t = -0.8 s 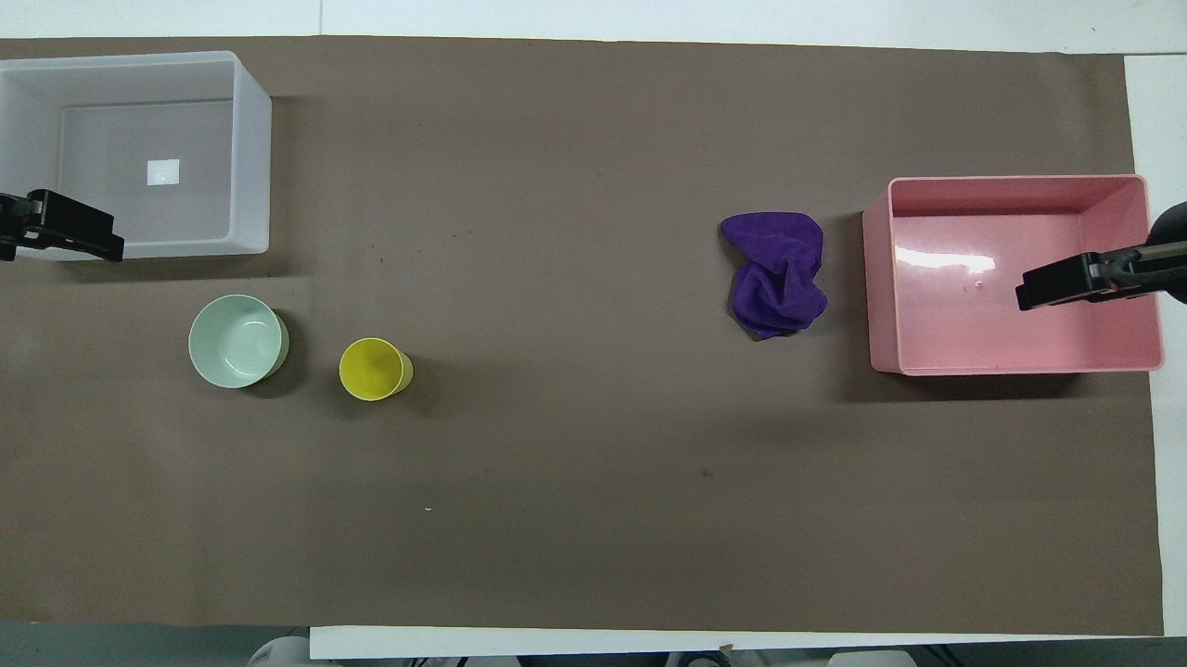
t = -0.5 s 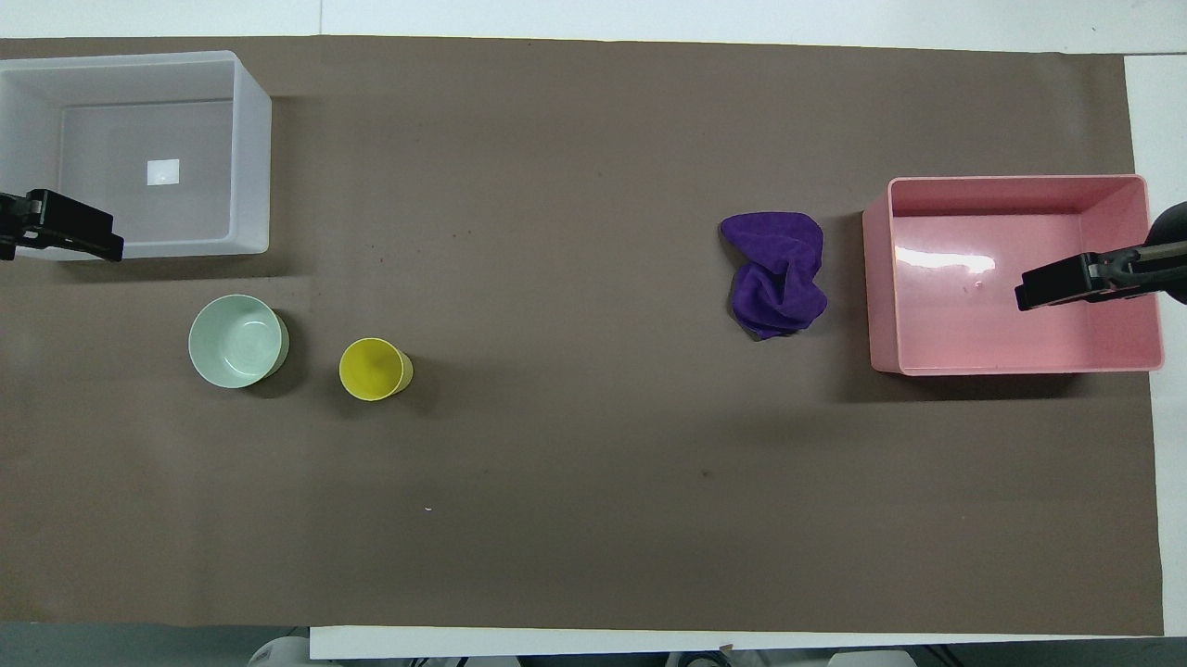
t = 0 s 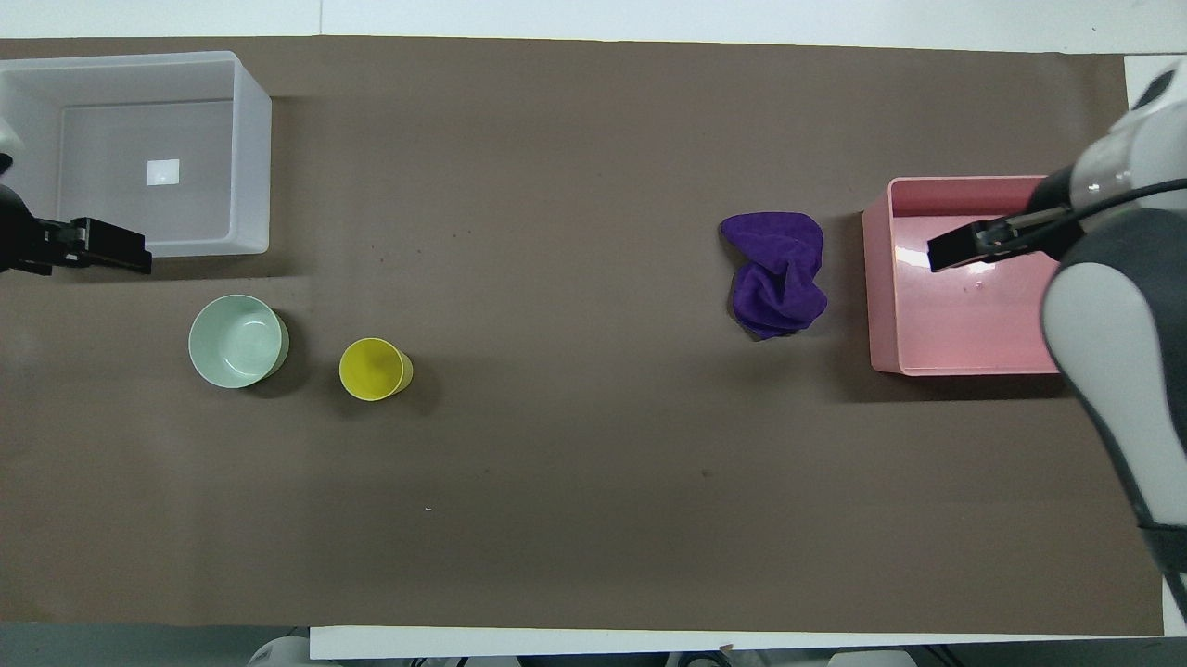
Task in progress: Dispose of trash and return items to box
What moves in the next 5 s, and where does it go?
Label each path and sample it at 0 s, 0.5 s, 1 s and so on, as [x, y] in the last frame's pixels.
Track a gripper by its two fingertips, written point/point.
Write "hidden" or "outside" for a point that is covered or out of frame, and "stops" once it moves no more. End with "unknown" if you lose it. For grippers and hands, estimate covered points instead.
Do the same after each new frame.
mint green bowl: [237, 341] [237, 341] [247, 353] [197, 320] [127, 215] [131, 161] [155, 172] stops
yellow cup: [375, 369] [375, 369] [375, 369] [375, 369] [375, 369] [375, 369] [375, 369] [375, 369] [375, 369] [375, 369] [335, 306]
purple cloth: [775, 272] [775, 272] [775, 272] [789, 258] [859, 235] [966, 262] [968, 302] [939, 306] stops
robot's left gripper: [139, 263]/[46, 265] [227, 361]/[157, 367] [229, 365]/[212, 367] [182, 339]/[176, 339] [81, 225]/[74, 227] [95, 166]/[90, 168] [125, 171]/[92, 181] [143, 209]/[63, 228] [351, 353]/[280, 371] [362, 372]/[333, 381] [335, 341]/[331, 342]
robot's right gripper: [1022, 245]/[935, 262] [846, 231]/[778, 248] [801, 274]/[755, 287] [790, 265]/[785, 266] [863, 222]/[857, 223] [992, 250]/[986, 250] [984, 302]/[979, 303] [981, 306]/[943, 310] [1012, 277]/[939, 288] [1056, 279]/[973, 295] [1109, 303]/[1015, 322]

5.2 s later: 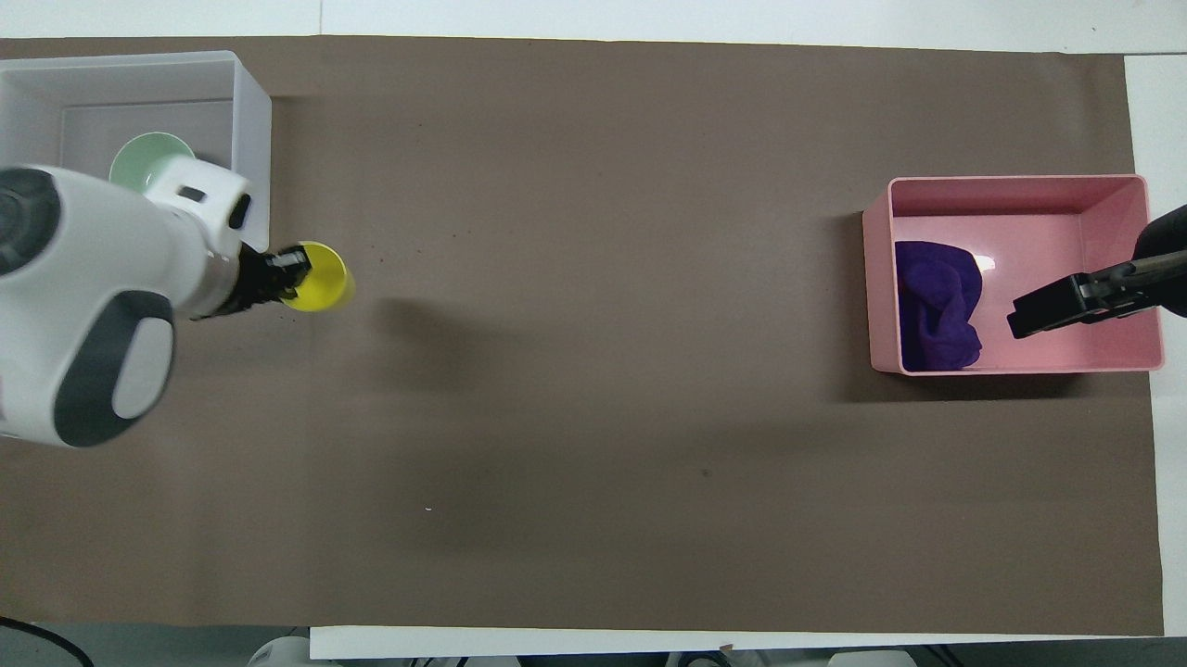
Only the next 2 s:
yellow cup: [315, 276] [113, 113] [147, 157] [154, 169] [152, 169]
robot's left gripper: [287, 290]/[283, 291] [79, 134]/[77, 137] [119, 176]/[113, 182] [123, 161]/[71, 203] [133, 250]/[40, 284]

